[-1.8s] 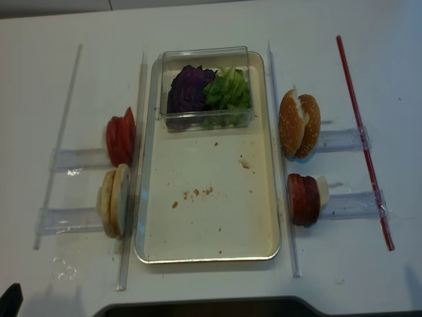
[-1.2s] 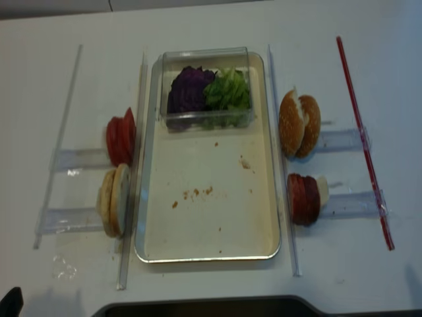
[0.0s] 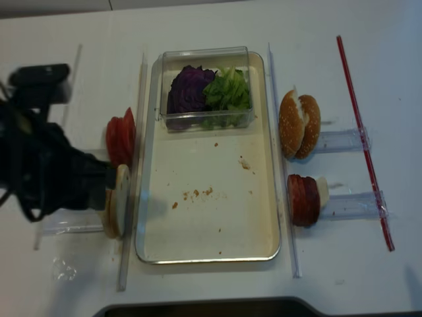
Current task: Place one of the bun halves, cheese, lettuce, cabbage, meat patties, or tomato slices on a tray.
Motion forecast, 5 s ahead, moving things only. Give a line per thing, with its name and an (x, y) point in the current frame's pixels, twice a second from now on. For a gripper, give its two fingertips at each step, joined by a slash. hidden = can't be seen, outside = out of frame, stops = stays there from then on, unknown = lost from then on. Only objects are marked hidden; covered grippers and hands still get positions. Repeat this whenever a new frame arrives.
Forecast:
plain bottom bun half: (119, 200) (119, 200) (119, 200) (119, 200) (119, 200) (123, 196) (128, 192) (174, 186) (205, 181) (217, 182) (220, 181)
black robot gripper: (102, 209)/(75, 209) (121, 205)/(93, 204) (134, 202)/(108, 200) (129, 201)/(109, 199) (125, 201)/(111, 197) (127, 196)/(113, 193) (130, 191)/(116, 188) (174, 185)/(160, 182) (205, 181)/(191, 177) (217, 182)/(203, 178) (217, 182)/(203, 178)

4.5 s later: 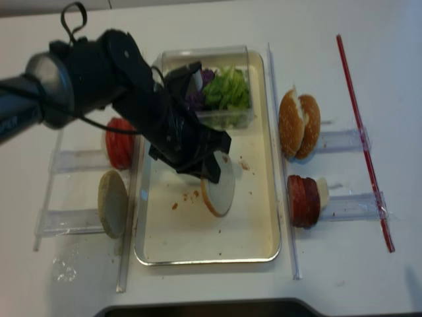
plain bottom bun half: (218, 182) (219, 181) (216, 184) (213, 186) stops
black robot gripper: (217, 182)/(204, 178) (217, 182)/(203, 178) (213, 183)/(196, 183) (208, 184)/(190, 187) (205, 188)/(185, 193) (182, 160)/(160, 161) (154, 134)/(128, 132) (102, 125)/(72, 124) (41, 164)/(21, 165) (8, 231)/(0, 232) (16, 266)/(0, 268)

